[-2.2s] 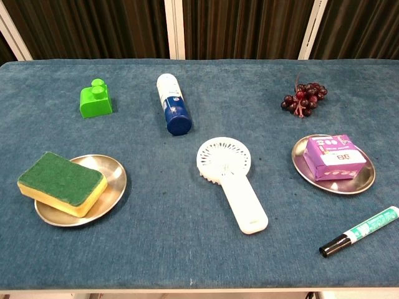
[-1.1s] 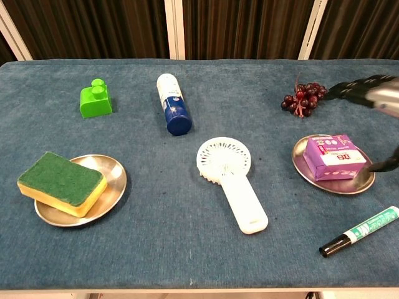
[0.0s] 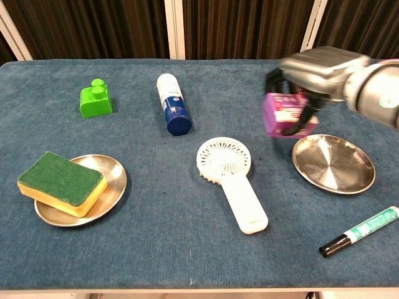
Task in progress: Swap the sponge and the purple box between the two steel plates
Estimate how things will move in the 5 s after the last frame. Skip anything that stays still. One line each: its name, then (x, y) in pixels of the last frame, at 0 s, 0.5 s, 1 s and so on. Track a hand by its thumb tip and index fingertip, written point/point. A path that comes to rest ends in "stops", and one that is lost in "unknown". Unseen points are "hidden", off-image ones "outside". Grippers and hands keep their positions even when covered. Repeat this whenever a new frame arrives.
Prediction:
purple box: (289, 115) (256, 126) (246, 133) (239, 138) stops
green and yellow sponge: (62, 184) (62, 184) (62, 184) (62, 184) (62, 184) (62, 184) (62, 184) (75, 179) (141, 203) (204, 230) (208, 235)
white handheld fan: (231, 181) (234, 183) (234, 188) (233, 192) stops
left robot hand: outside outside outside outside outside (46, 213)/(92, 146) (50, 213)/(88, 157) (65, 200)/(92, 156) (128, 223)/(154, 178) (191, 250)/(219, 199) (205, 211)/(234, 150)
right robot hand: (283, 133)/(269, 93) (251, 143)/(236, 108) (242, 150)/(226, 114) (242, 155)/(212, 105) outside outside outside outside outside outside outside

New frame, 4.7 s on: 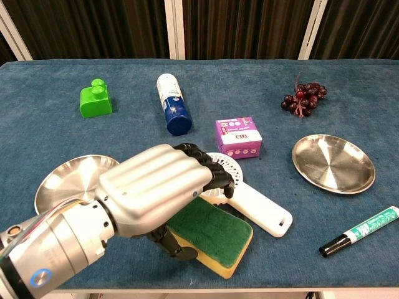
purple box: (238, 138) (238, 138) (238, 138) (238, 138) (238, 136) (241, 121) (125, 146) (79, 170) (70, 183) (69, 187) (69, 187)
left robot hand: (196, 254)/(229, 196) (211, 183)/(237, 119) (231, 157)/(246, 91) (247, 153)/(247, 96) (247, 150)/(242, 109) (248, 137)/(243, 99) (131, 166)/(137, 120) (83, 190)/(93, 146) (60, 201)/(81, 148) outside outside
right robot hand: outside outside outside outside outside outside outside outside outside (383, 240)/(287, 154) (315, 249)/(213, 186)

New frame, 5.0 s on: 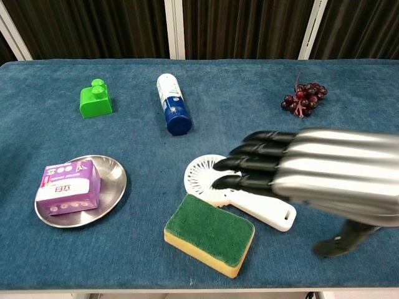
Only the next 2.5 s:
green and yellow sponge: (209, 235) (209, 235) (204, 234) (199, 202) (304, 134) (332, 146)
white handheld fan: (234, 191) (234, 191) (234, 191) (246, 192) stops
right robot hand: (315, 249)/(213, 186) (254, 256)/(165, 202) (244, 259)/(157, 209) (235, 225)/(161, 171) (331, 159)/(272, 104) (353, 169)/(299, 118)

